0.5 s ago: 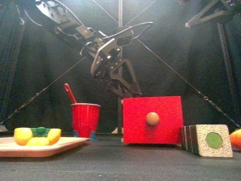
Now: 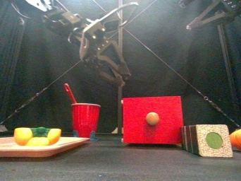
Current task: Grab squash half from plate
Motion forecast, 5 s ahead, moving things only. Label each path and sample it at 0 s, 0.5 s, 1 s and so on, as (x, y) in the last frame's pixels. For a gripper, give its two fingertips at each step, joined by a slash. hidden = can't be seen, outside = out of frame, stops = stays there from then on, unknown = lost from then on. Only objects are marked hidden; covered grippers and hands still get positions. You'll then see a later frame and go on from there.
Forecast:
yellow squash half: (38, 136) (38, 136) (38, 136) (38, 136) (38, 136) (38, 136) (39, 136) (41, 135) (45, 135) (49, 134) (51, 134)
left gripper: (128, 79)/(122, 85) (78, 76)/(85, 83) (29, 73)/(48, 80) (0, 92)/(32, 97) (6, 123)/(57, 125) (19, 130)/(61, 130) (8, 135)/(53, 133) (4, 139)/(50, 135) (13, 139)/(53, 136) (21, 140)/(56, 136) (26, 140)/(58, 136)

